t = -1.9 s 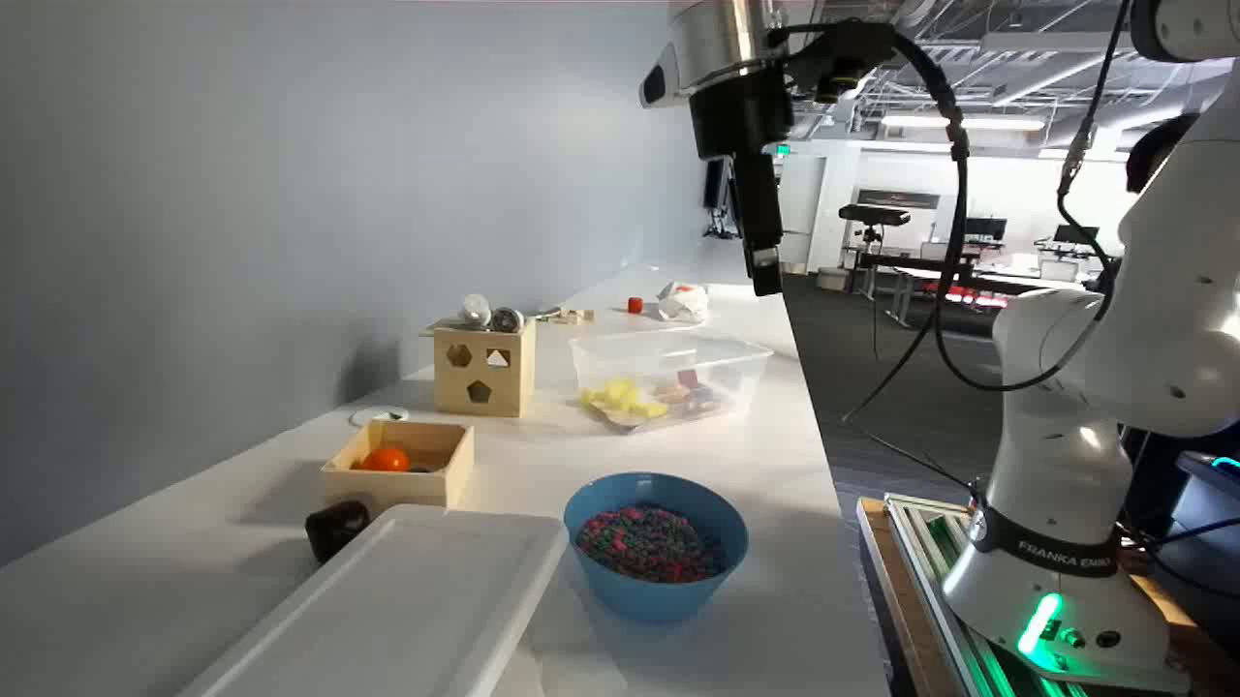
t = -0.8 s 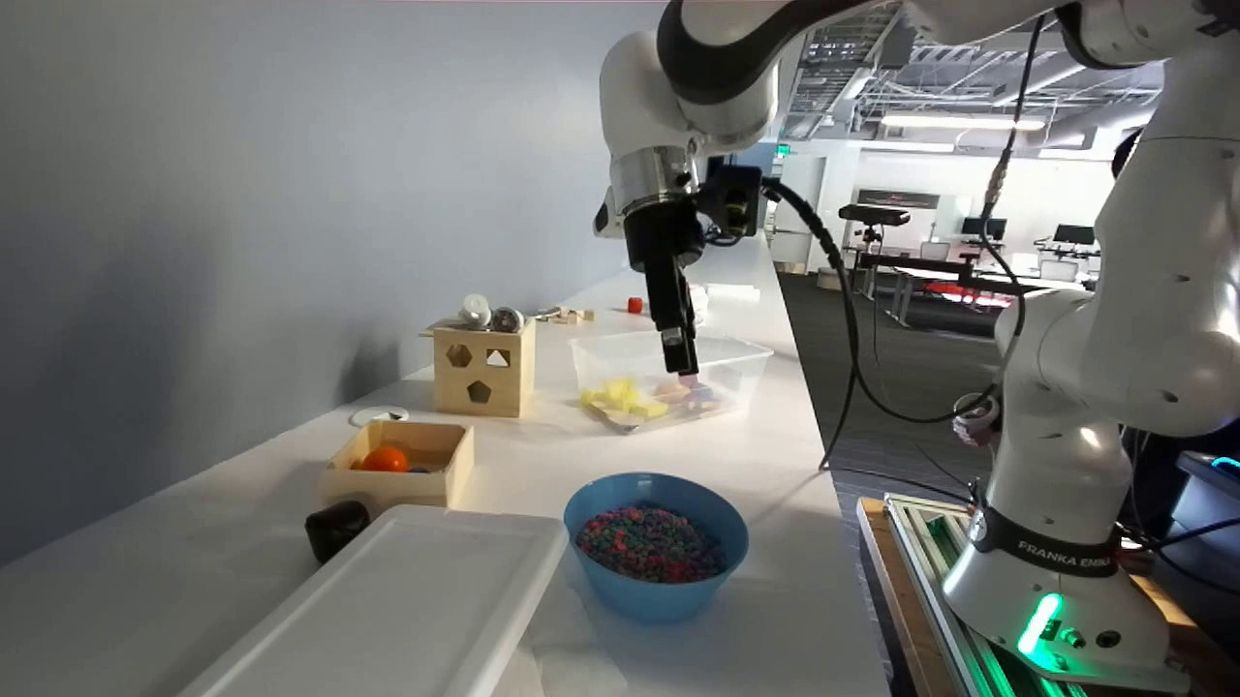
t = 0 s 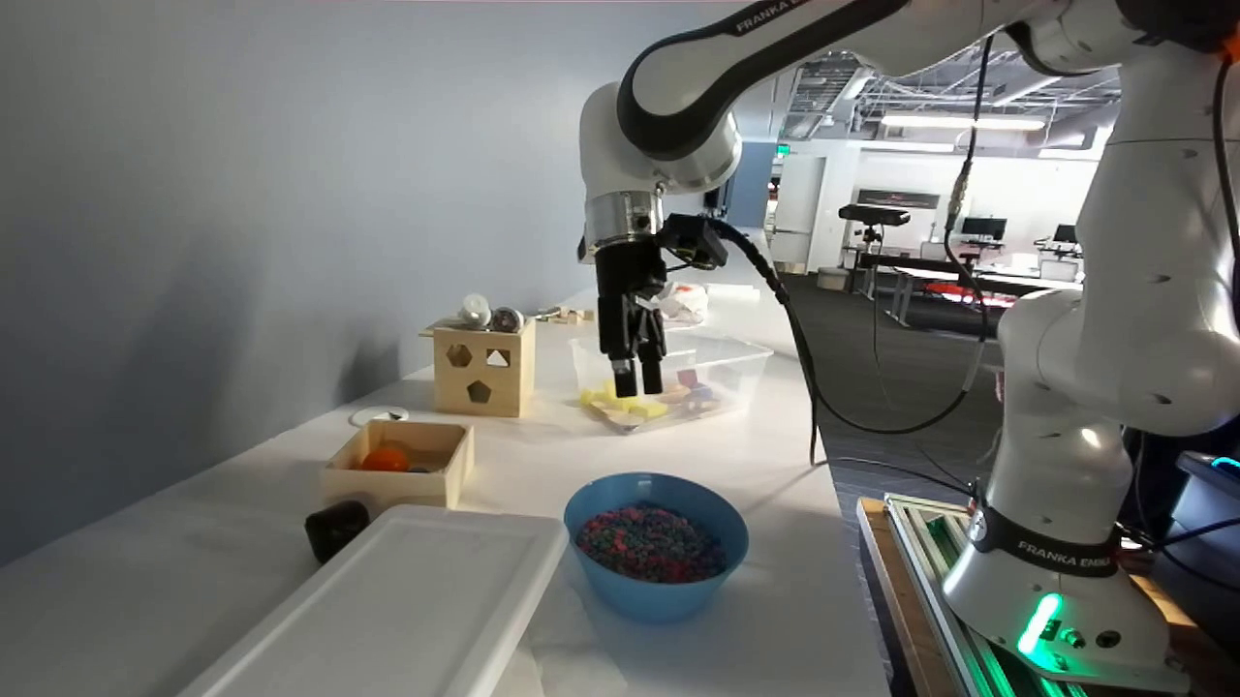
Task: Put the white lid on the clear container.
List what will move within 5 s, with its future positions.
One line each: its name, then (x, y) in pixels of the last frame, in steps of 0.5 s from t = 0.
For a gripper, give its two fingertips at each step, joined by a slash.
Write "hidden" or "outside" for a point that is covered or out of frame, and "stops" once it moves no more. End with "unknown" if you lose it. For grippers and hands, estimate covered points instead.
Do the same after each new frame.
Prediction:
white plastic lid: (387, 635) (387, 635) (387, 635) (387, 635) (387, 635) (363, 643) (324, 627) (338, 605) (371, 583) (405, 561) (440, 570)
gripper: (655, 393)/(630, 397) (560, 406)/(518, 393) (529, 453)/(485, 420) (529, 469)/(486, 440) (513, 518)/(466, 501) (460, 543)/(430, 532) (422, 526)/(409, 519) (406, 431)/(400, 422) (458, 379)/(455, 368) (527, 405)/(524, 396) (600, 461)/(587, 450)

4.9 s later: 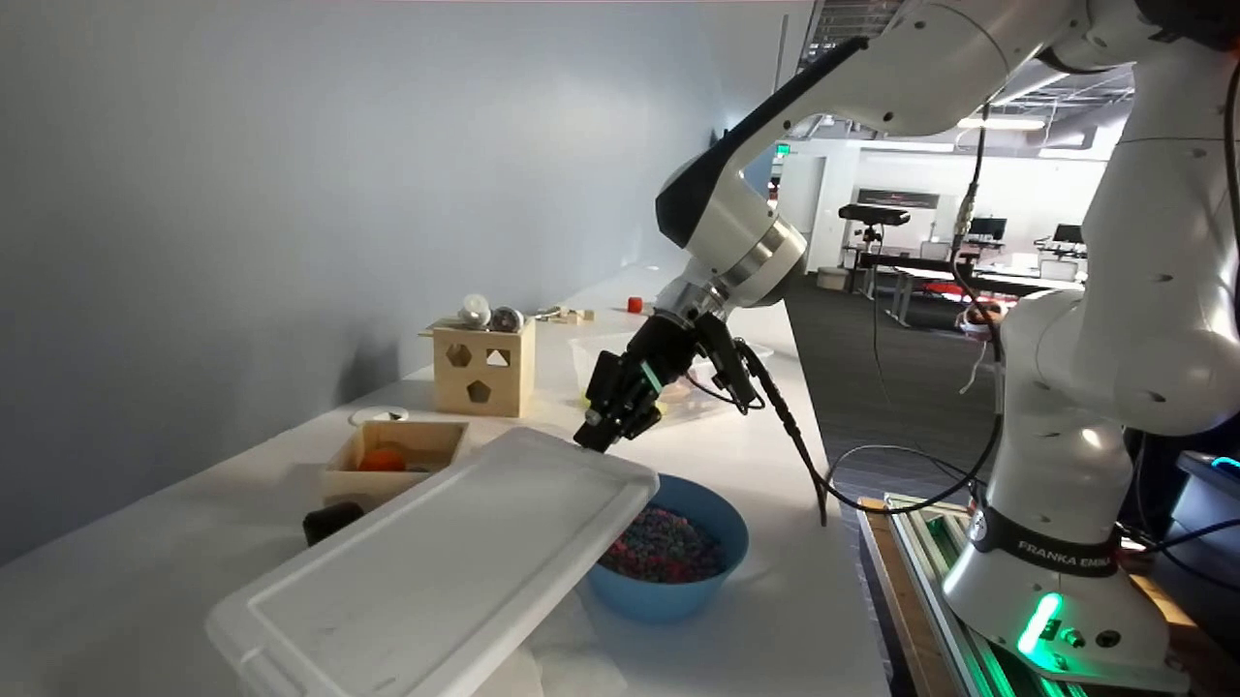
white plastic lid: (440, 567) (444, 587) (444, 587) (436, 589) (431, 591) (417, 590) (368, 527) (406, 504) (511, 475) (576, 416) (612, 348)
shallow wooden box: (395, 470) (395, 470) (395, 470) (395, 470) (395, 470) (395, 470) (395, 470) (389, 466) (388, 455) (387, 450) (382, 447)
gripper: (592, 456)/(582, 446) (626, 469)/(593, 449) (606, 457)/(564, 418) (598, 493)/(555, 443) (582, 512)/(547, 474) (543, 515)/(532, 502) (506, 459)/(504, 455) (520, 397)/(519, 393) (621, 399)/(619, 397) (648, 350)/(645, 347) (689, 297)/(688, 293)

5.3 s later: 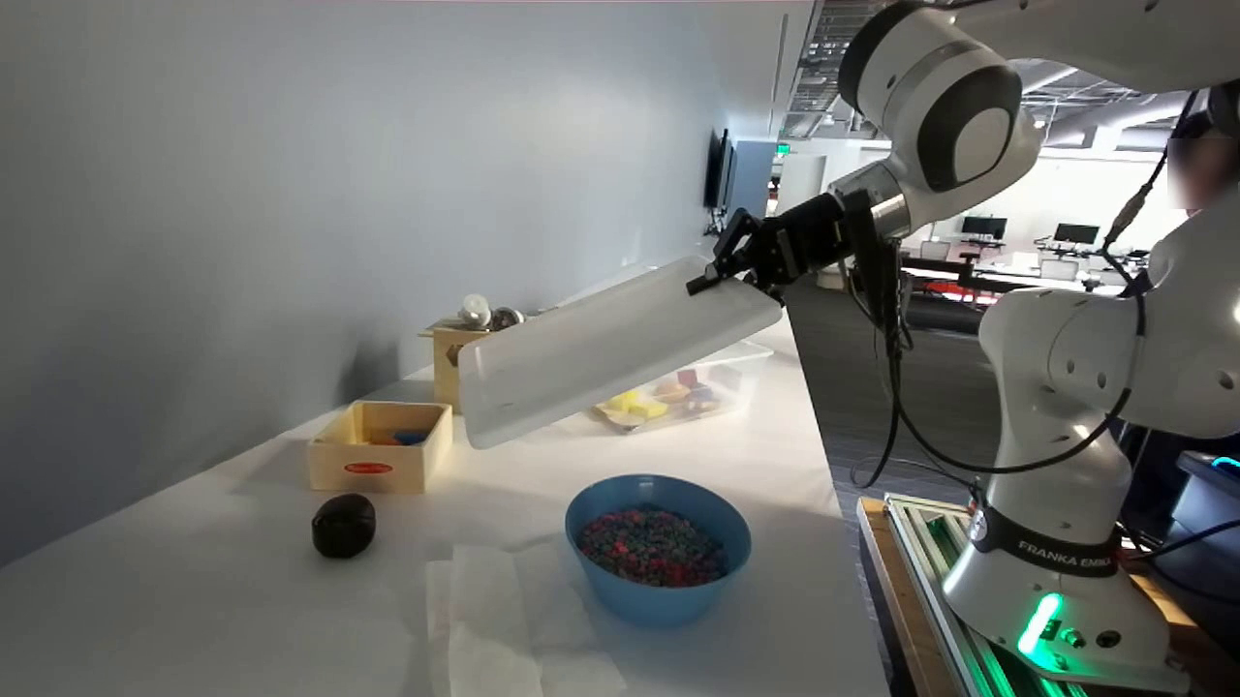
white plastic lid: (614, 348) (652, 387) (668, 383) (656, 373) (630, 358) (596, 365) (584, 378) (596, 370) (609, 354) (615, 337) (629, 321)
gripper: (691, 296)/(689, 292) (709, 334)/(707, 332) (719, 327)/(717, 325) (716, 323)/(714, 321) (690, 307)/(688, 304) (653, 304)/(650, 302) (638, 319)/(635, 317) (653, 320)/(650, 318) (663, 303)/(660, 301) (666, 286)/(664, 283) (678, 272)/(677, 270)

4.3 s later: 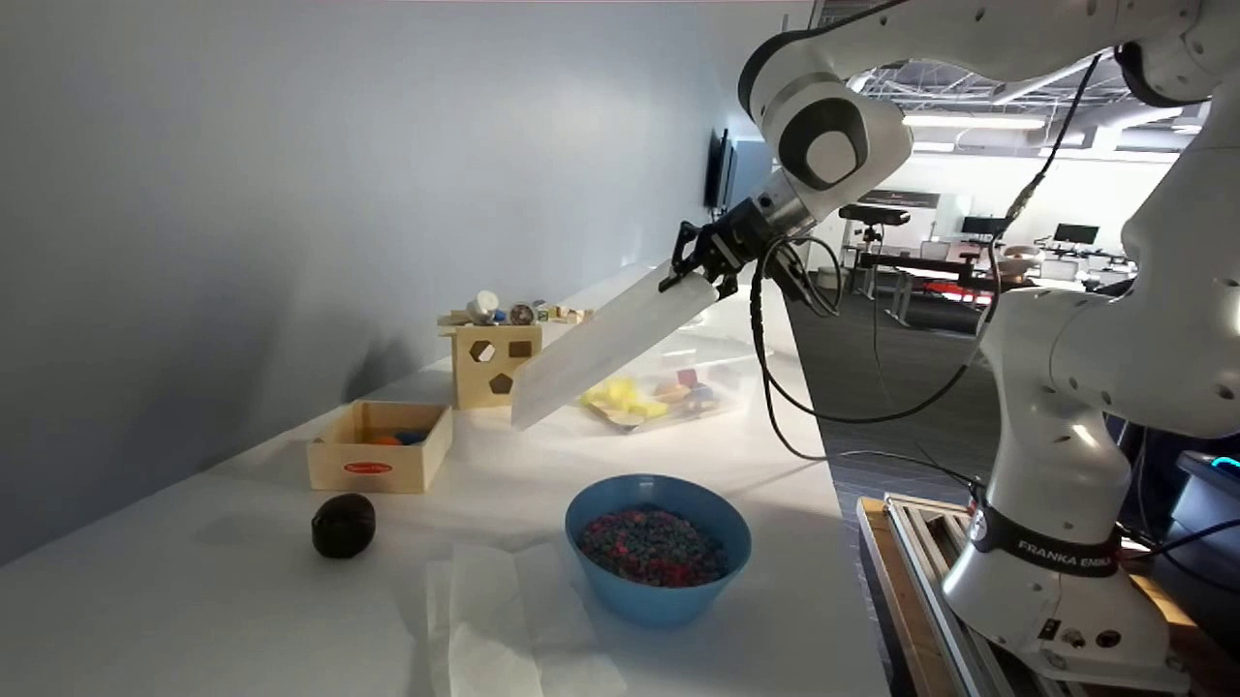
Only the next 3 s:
white plastic lid: (610, 343) (624, 327) (638, 310) (654, 306) (672, 327) (656, 345) (658, 355)
gripper: (663, 292)/(661, 290) (673, 274)/(671, 272) (689, 270)/(687, 267) (707, 270)/(706, 268) (726, 297)/(724, 294) (750, 316)/(738, 297) (794, 311)/(767, 274)

